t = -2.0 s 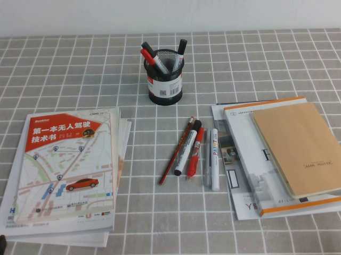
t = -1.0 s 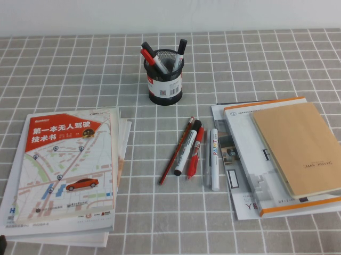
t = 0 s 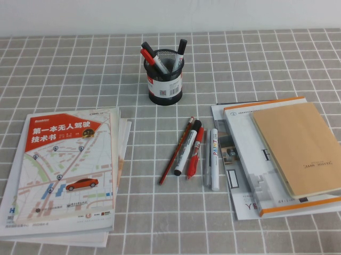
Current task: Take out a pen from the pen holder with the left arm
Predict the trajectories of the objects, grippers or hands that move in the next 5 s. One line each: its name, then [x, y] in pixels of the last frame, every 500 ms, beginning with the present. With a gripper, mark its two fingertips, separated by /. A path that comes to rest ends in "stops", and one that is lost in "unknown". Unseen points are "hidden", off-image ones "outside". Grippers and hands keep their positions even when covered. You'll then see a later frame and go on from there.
black robot gripper: outside outside [90, 48]/[103, 56] [120, 37]/[136, 40] [140, 39]/[153, 40] [147, 44]/[160, 46] [149, 44]/[162, 46] [150, 44]/[163, 44] [151, 44]/[165, 44] [152, 45]/[166, 47] [152, 42]/[166, 43]

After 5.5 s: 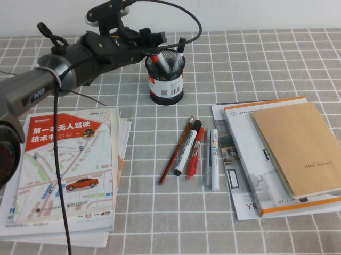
white marker with black cap: [165, 65] [165, 66] [165, 67] [166, 63] [150, 76] [133, 89] [122, 107] [132, 140] [146, 146] [162, 142] [169, 140]
black robot gripper: [151, 38]/[166, 39] [152, 40]/[168, 40] [154, 41]/[170, 41] [159, 37]/[173, 36] [146, 46]/[158, 47] [134, 55]/[143, 58] [127, 71]/[134, 75] [139, 108]/[146, 112] [151, 120]/[158, 123] [170, 117]/[177, 121] [178, 117]/[184, 121]

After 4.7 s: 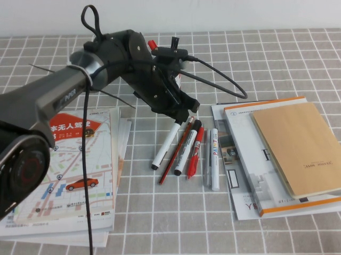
black robot gripper: [177, 116]/[184, 120] [178, 117]/[185, 121] [168, 83]/[178, 92] [157, 49]/[172, 62] [125, 81]/[135, 108] [100, 115]/[107, 152] [66, 135]/[75, 201] outside outside outside outside

